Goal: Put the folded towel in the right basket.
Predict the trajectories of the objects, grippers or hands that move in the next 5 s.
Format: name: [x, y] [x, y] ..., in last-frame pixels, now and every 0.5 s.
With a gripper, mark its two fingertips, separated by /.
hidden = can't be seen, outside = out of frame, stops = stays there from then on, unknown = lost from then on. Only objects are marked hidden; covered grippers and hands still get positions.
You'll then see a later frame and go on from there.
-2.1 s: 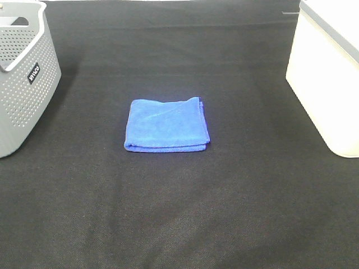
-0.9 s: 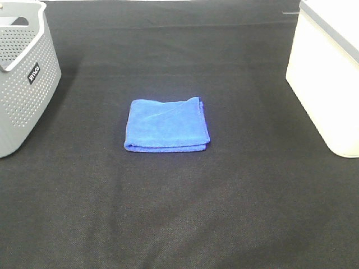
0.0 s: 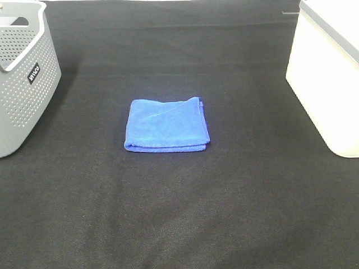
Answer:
folded blue towel: [167, 126] [167, 126] [167, 126] [167, 126] [167, 126] [167, 126] [167, 126] [167, 126] [167, 126] [164, 126] [160, 121]
black robot gripper: outside outside outside outside outside outside [181, 92]/[225, 110] [182, 96]/[221, 112] [193, 107]/[227, 124] [177, 113]/[204, 126] [163, 122]/[177, 122]

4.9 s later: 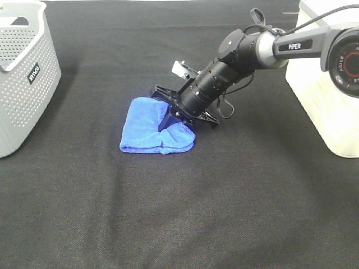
folded blue towel: [156, 127] [185, 81] [259, 13] hidden hidden hidden hidden hidden hidden hidden hidden
black robot gripper: [160, 130]/[175, 129] [182, 72]/[191, 74] outside outside outside outside outside outside outside outside outside

